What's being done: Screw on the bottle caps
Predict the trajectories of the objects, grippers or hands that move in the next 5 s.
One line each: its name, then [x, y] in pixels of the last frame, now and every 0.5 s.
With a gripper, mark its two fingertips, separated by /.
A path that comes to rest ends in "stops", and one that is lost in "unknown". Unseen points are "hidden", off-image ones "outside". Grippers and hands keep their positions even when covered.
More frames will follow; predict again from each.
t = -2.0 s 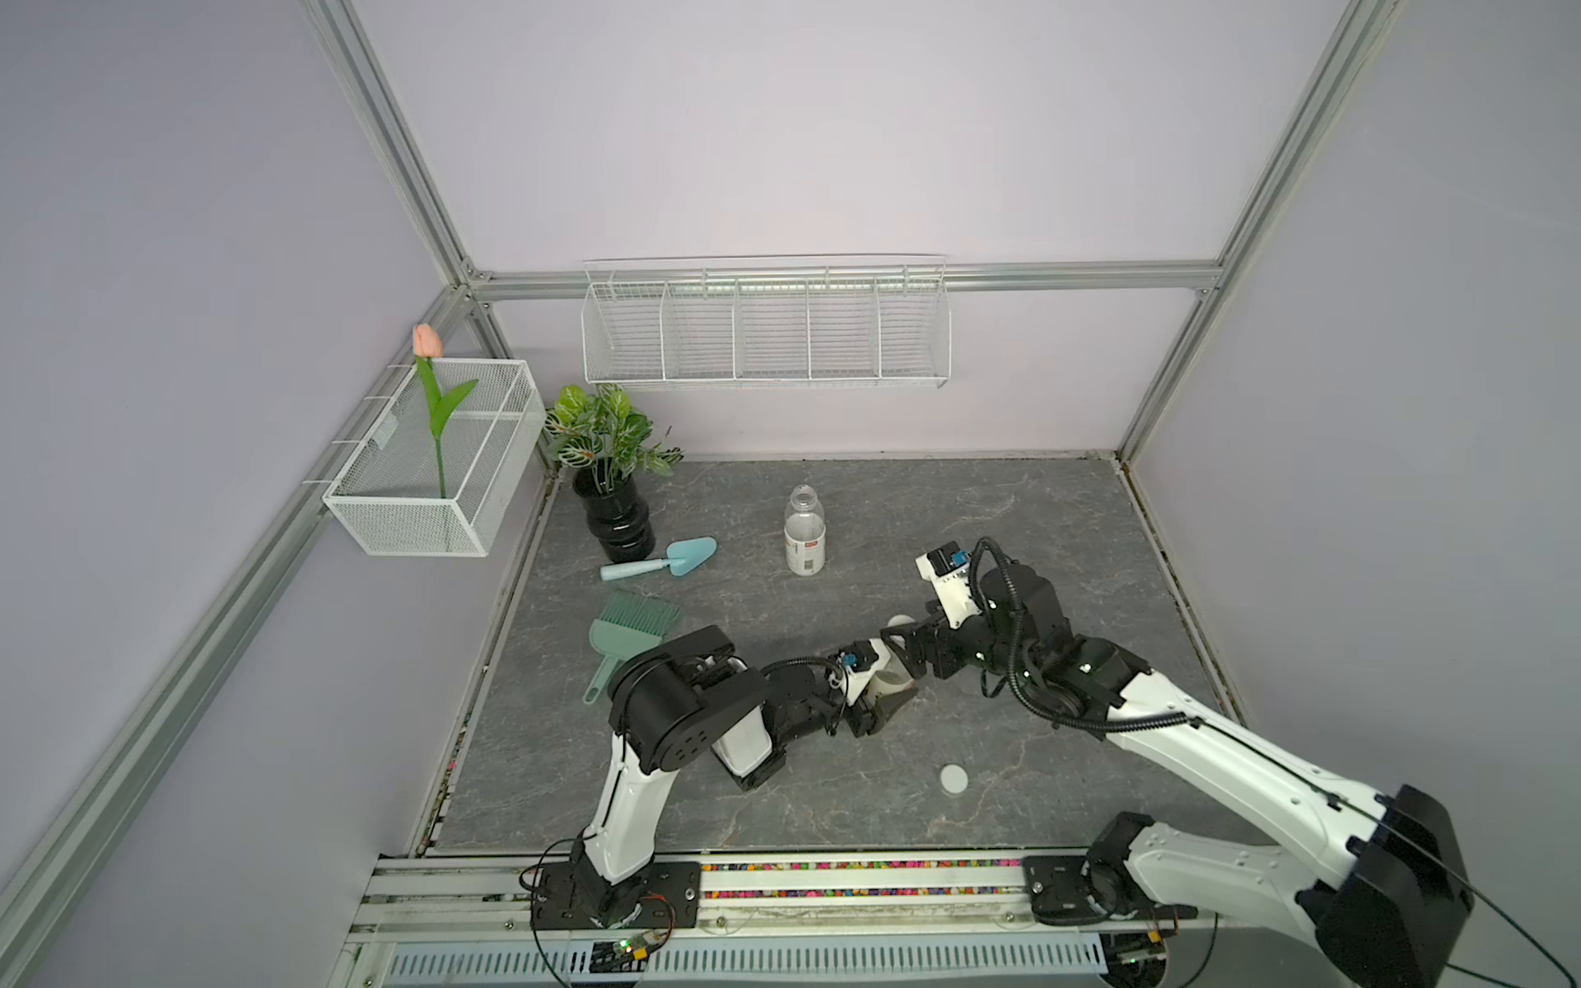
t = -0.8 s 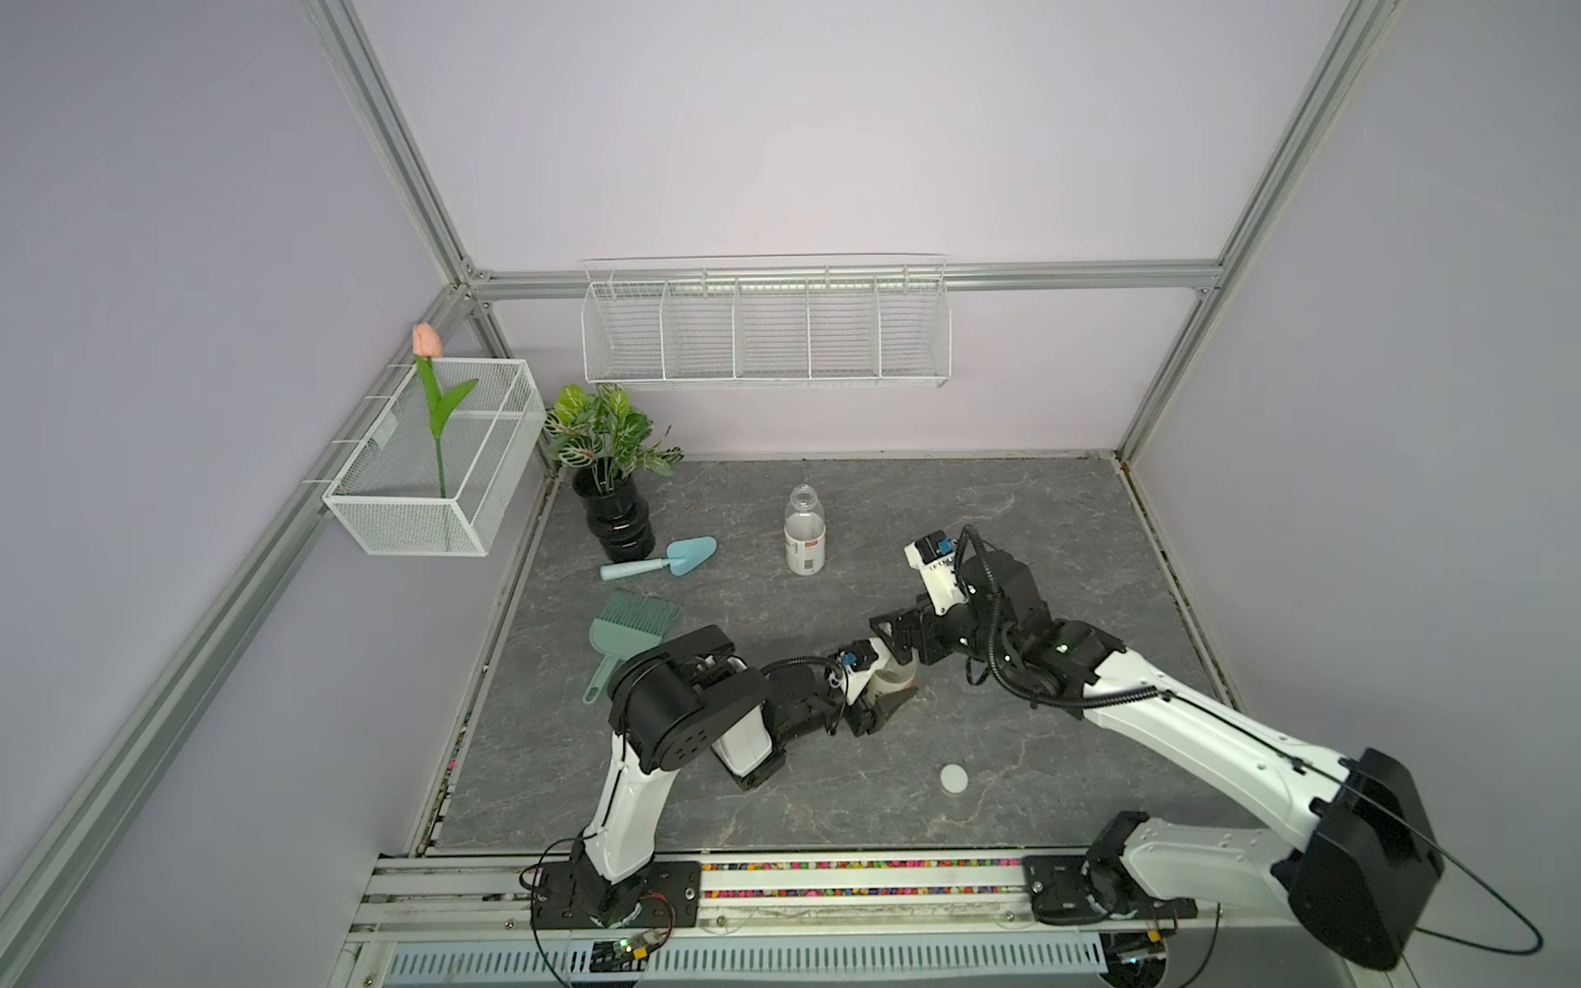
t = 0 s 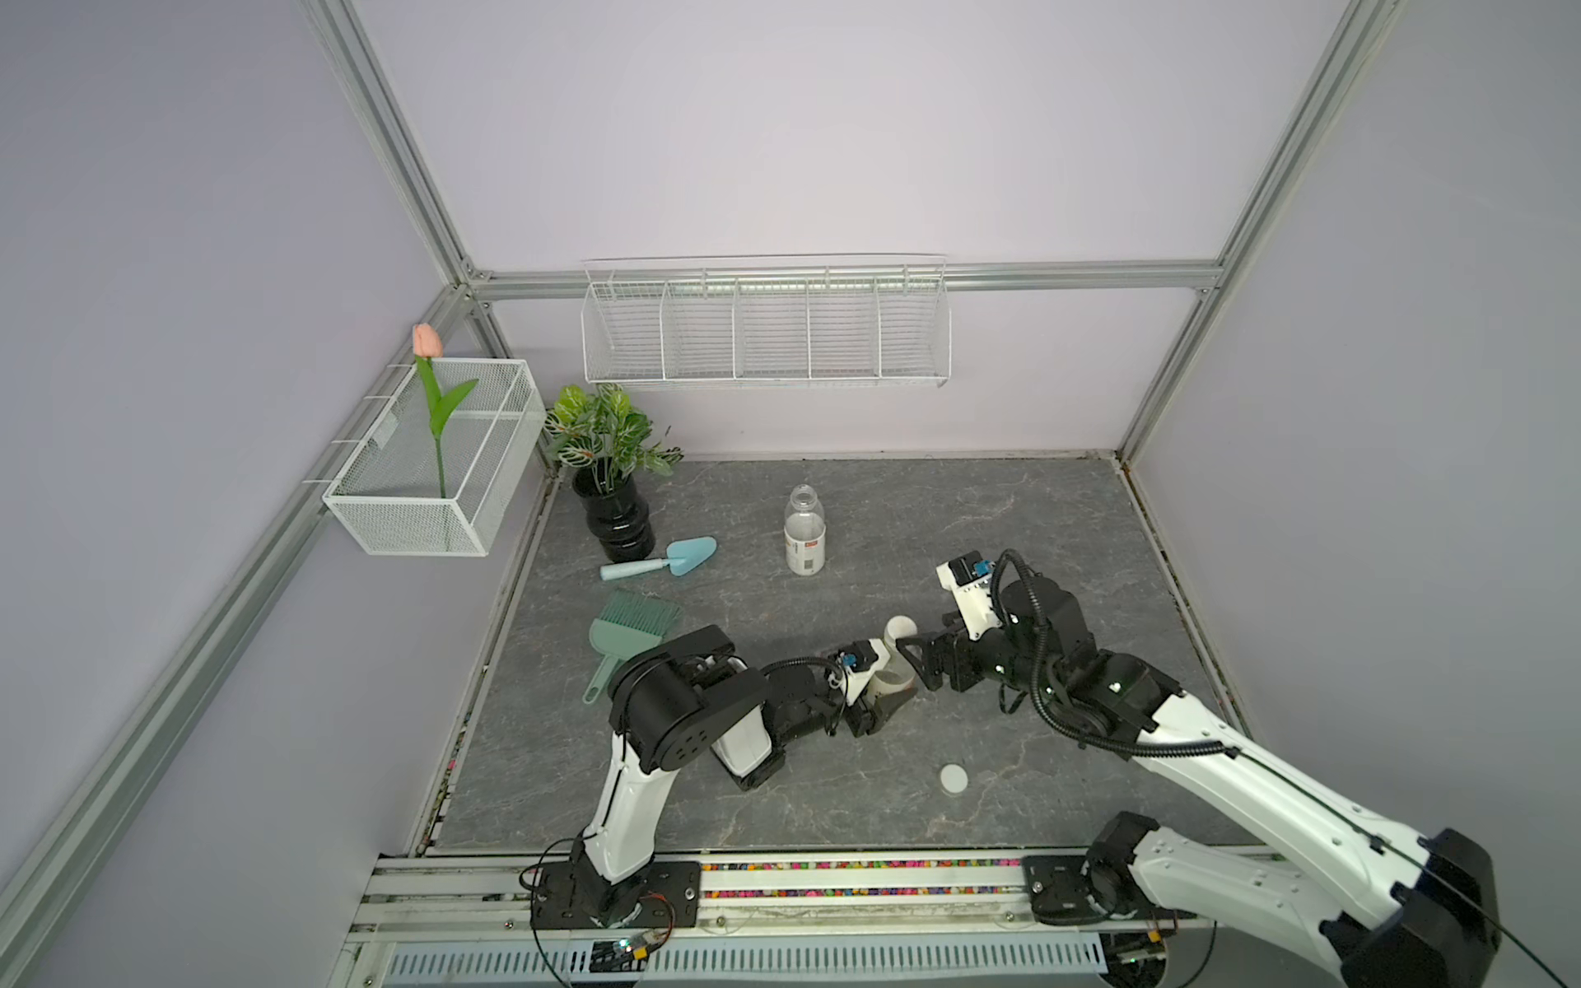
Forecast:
white bottle cap: [899, 627] hidden [899, 630] hidden [902, 632] [903, 634] [904, 635] [902, 632] hidden hidden [926, 652]
robot's right gripper: [897, 643]/[942, 620] [857, 607]/[904, 591] [907, 638]/[950, 613] [885, 635]/[931, 615] [867, 604]/[913, 585] [898, 651]/[935, 620] [899, 651]/[931, 627] [895, 639]/[916, 626] [889, 614]/[918, 619] [924, 654]/[960, 628] [923, 677]/[944, 631]

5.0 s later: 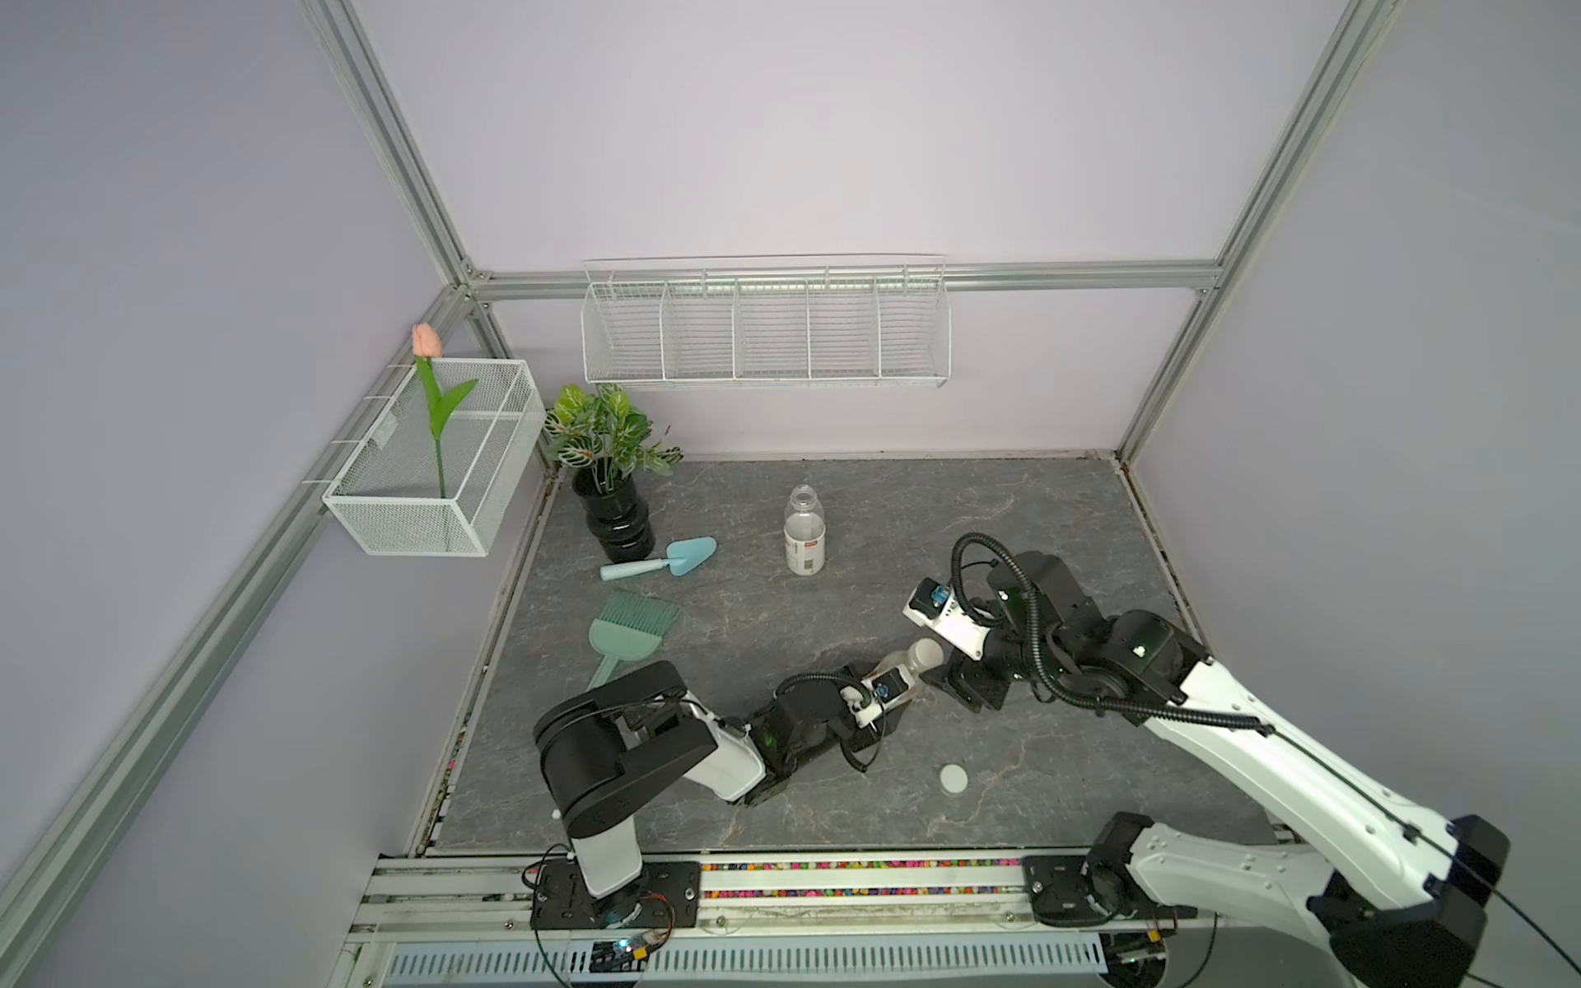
robot's right gripper: [923, 677]/[944, 631] [919, 662]/[929, 640] [918, 674]/[938, 641] [923, 681]/[941, 651] [920, 670]/[933, 649] [909, 656]/[931, 651] [910, 661]/[946, 663] [936, 686]/[960, 653] [928, 679]/[940, 660] [911, 661]/[932, 661] [917, 677]/[955, 673]

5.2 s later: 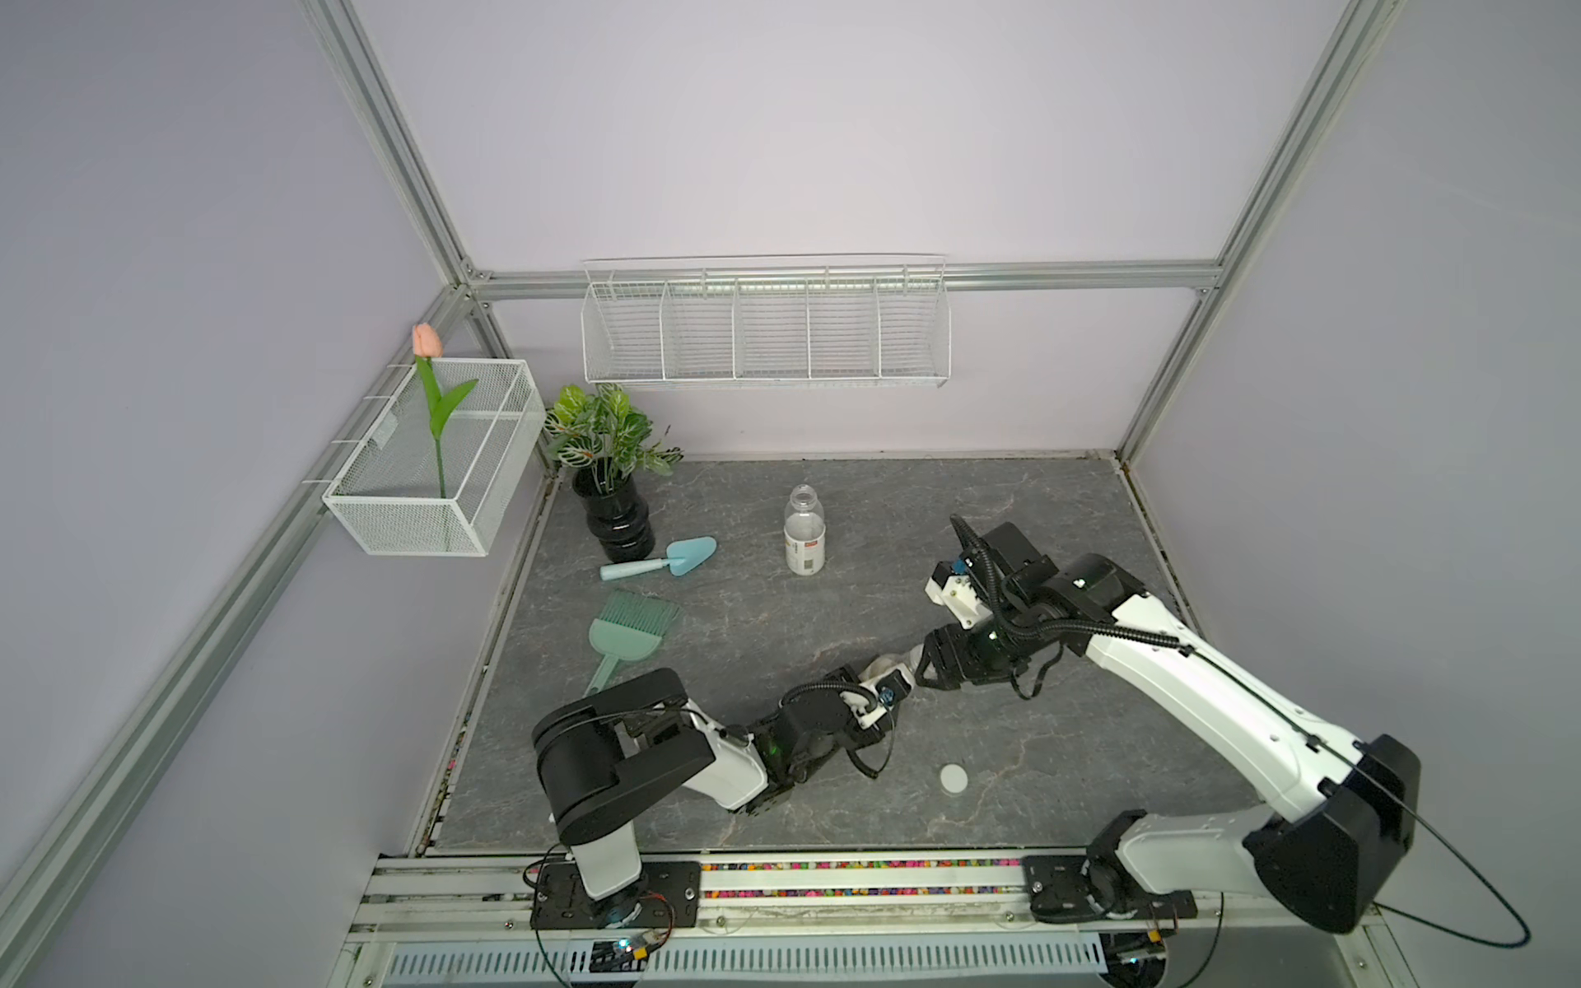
bottle with orange label: [889, 684] [890, 684] [914, 666] [1008, 596] [1068, 559] stops
white bottle cap: [926, 657] hidden hidden hidden hidden [1086, 525] [1083, 520] hidden [1082, 516] stops
robot's left gripper: [878, 658]/[901, 691] [884, 660]/[906, 695] [879, 648]/[916, 700] [880, 636]/[923, 696] [843, 633]/[893, 690] [803, 625]/[859, 672] [795, 624]/[852, 668] [748, 600]/[812, 623] [753, 574]/[814, 590] [772, 510]/[828, 525] [783, 504]/[835, 518]
robot's right gripper: [918, 680]/[955, 676] [911, 672]/[936, 669] [929, 652]/[952, 650] [1023, 574]/[1050, 573] [1072, 536]/[1099, 536] [1064, 534]/[1097, 536] [1061, 530]/[1100, 532] [1052, 546]/[1118, 551] [1014, 605]/[1068, 613] [1000, 627]/[1051, 634] [996, 624]/[1046, 631]

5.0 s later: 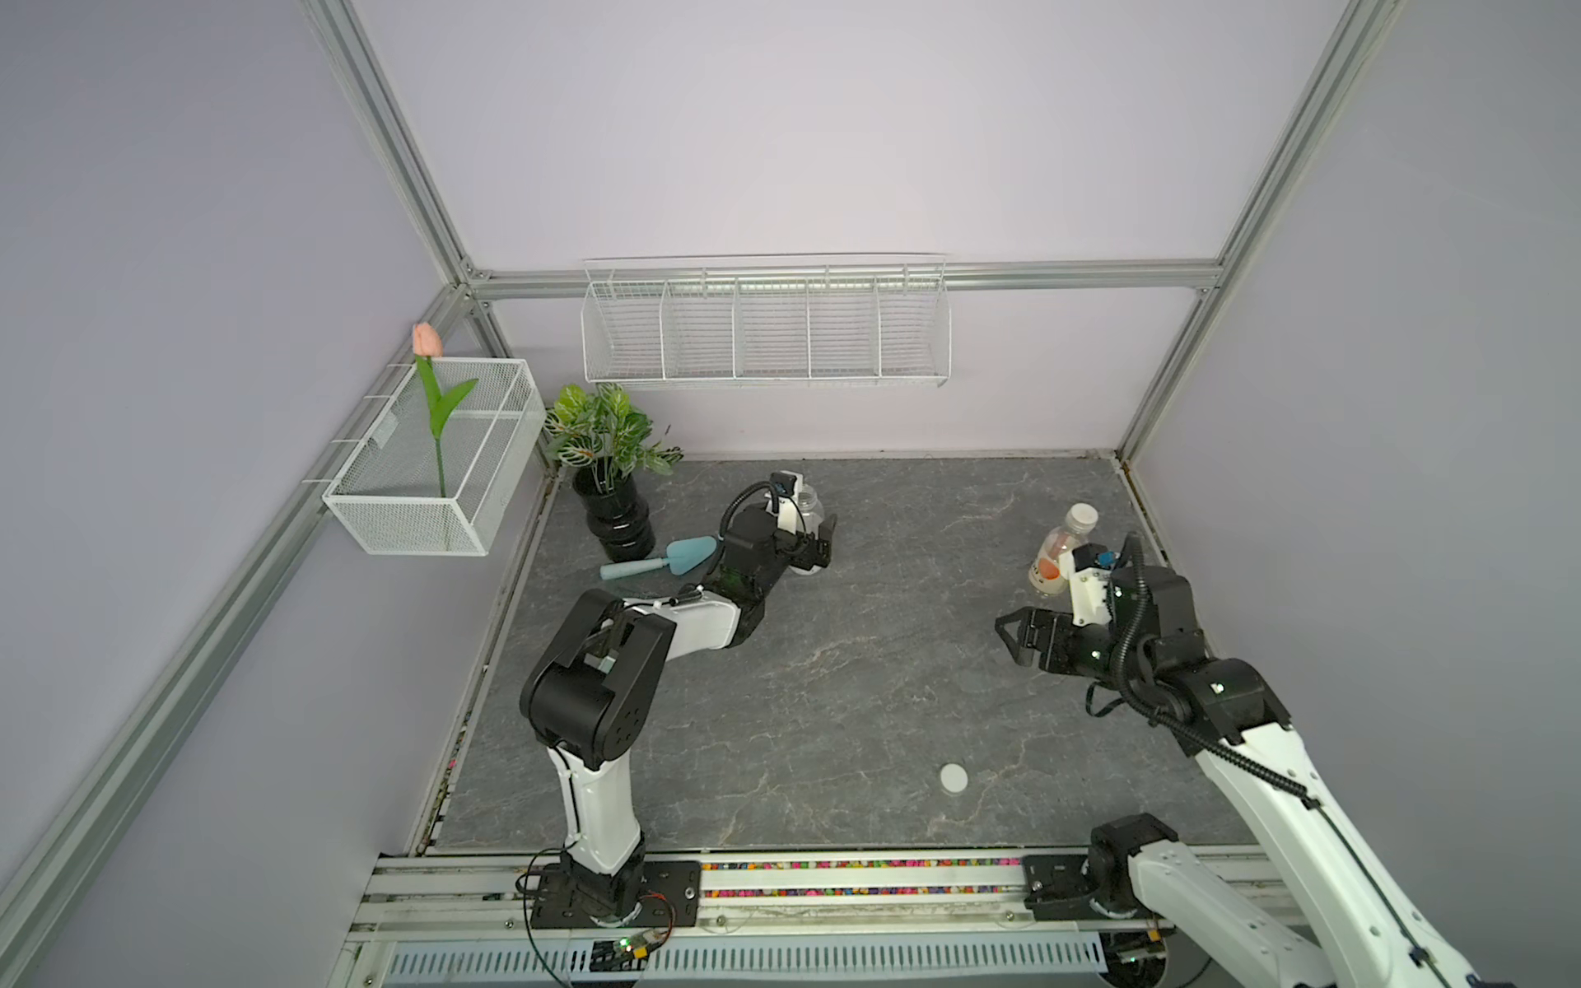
clear bottle with white and red label: [805, 531] [805, 534] [810, 538] [833, 611] [848, 641] stops
robot's left gripper: [783, 504]/[835, 518] [792, 499]/[837, 511] [807, 511]/[838, 523] [842, 600]/[869, 624] [846, 611]/[877, 647] [842, 625]/[875, 667] [835, 613]/[875, 662] [833, 629]/[871, 678] [841, 631]/[878, 682] [860, 629]/[885, 664] [853, 634]/[880, 669]
robot's right gripper: [996, 624]/[1046, 631] [994, 621]/[1043, 628] [996, 614]/[1045, 620] [986, 614]/[1035, 620] [972, 648]/[1024, 652] [971, 654]/[1023, 656] [968, 658]/[1021, 660] [965, 660]/[1016, 661] [947, 654]/[995, 651] [928, 643]/[974, 641] [942, 745]/[1000, 741]

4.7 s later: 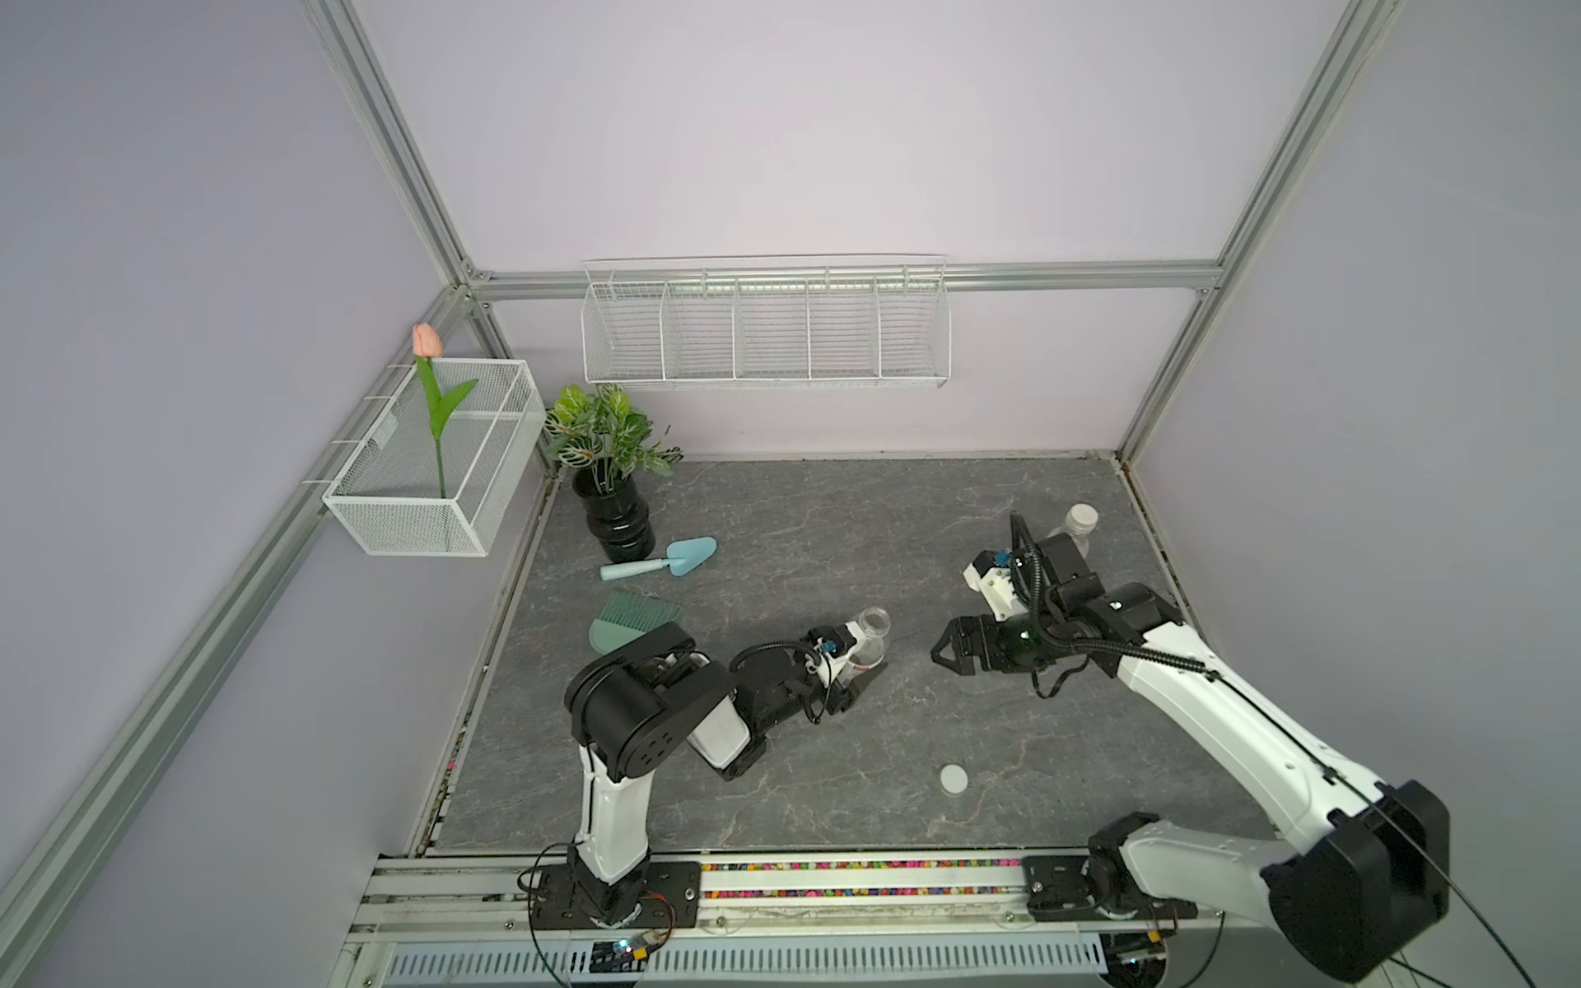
clear bottle with white and red label: [860, 647] [850, 655] [846, 653] [843, 653] [860, 666] [883, 688] [892, 697] stops
white bottle cap: [954, 778] [954, 778] hidden hidden hidden [936, 697] [932, 692] [924, 684] [917, 677] stops
robot's left gripper: [860, 630]/[885, 665] [852, 639]/[878, 674] [846, 639]/[872, 671] [844, 641]/[871, 673] [849, 649]/[873, 683] [890, 677]/[906, 720] stops
robot's right gripper: [933, 656]/[980, 656] [952, 785]/[1006, 781] [938, 789]/[982, 782] [941, 779]/[972, 774] [951, 759]/[978, 755] [940, 690]/[967, 685] [919, 688]/[946, 682] [913, 686]/[940, 679] [908, 677]/[934, 670] stops

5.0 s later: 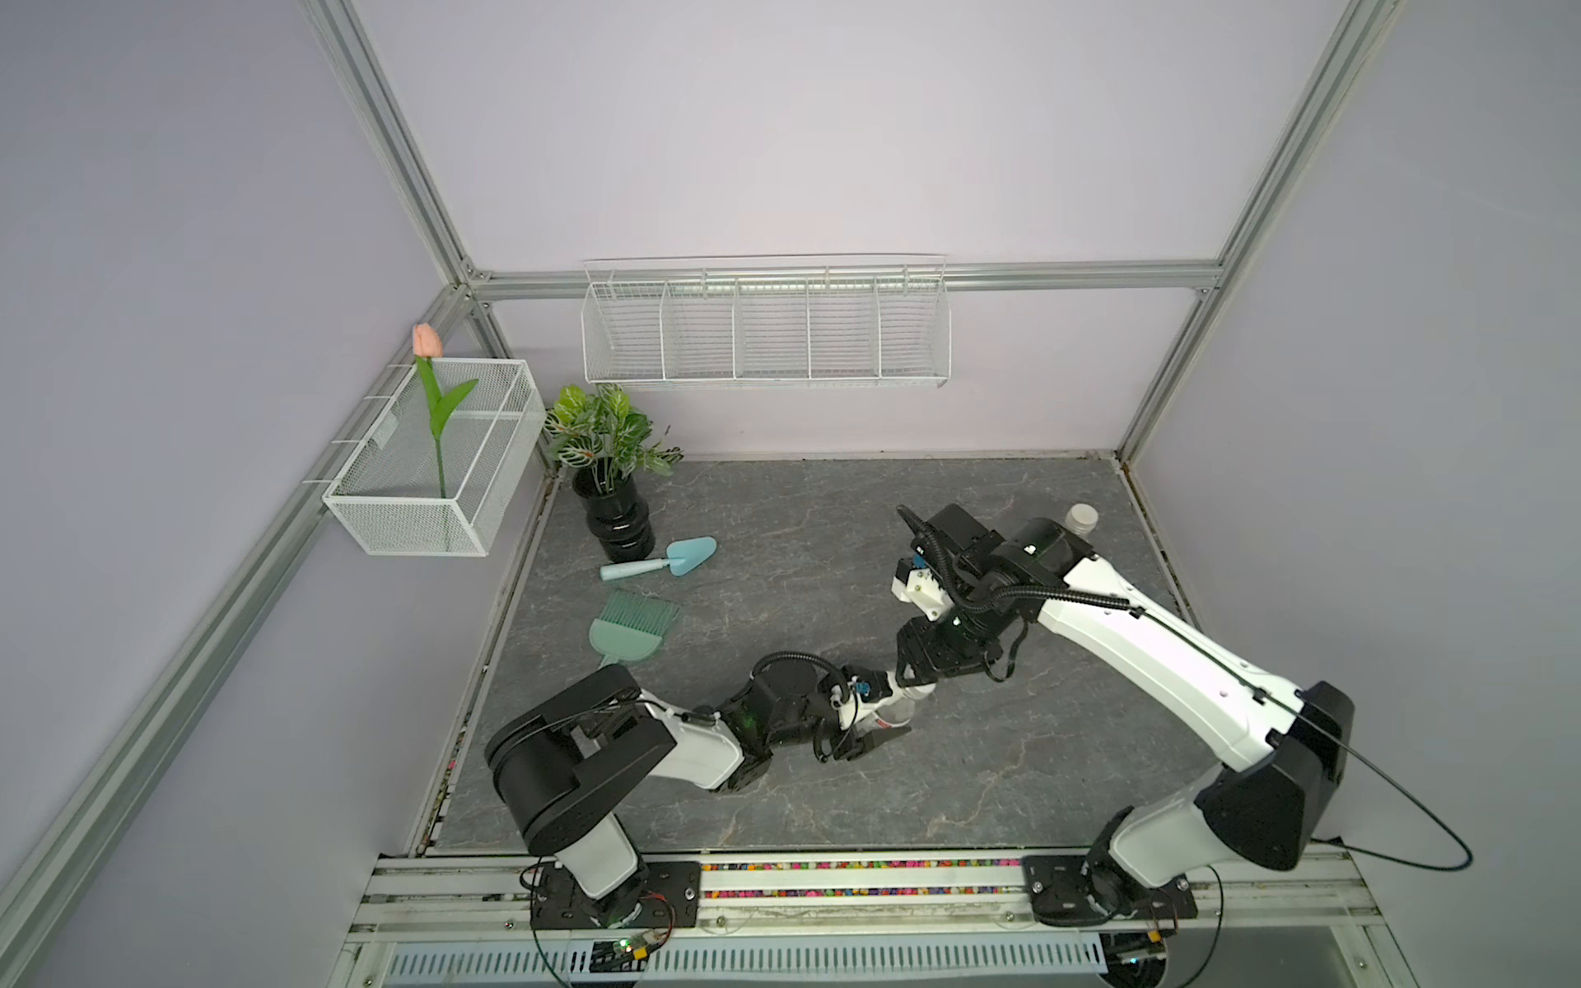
robot's right gripper: [900, 682]/[934, 674] [910, 676]/[956, 660] [921, 673]/[960, 644] [909, 666]/[943, 641] [903, 660]/[930, 642] [896, 654]/[921, 643] [908, 659]/[944, 637] [900, 670]/[931, 648] stops

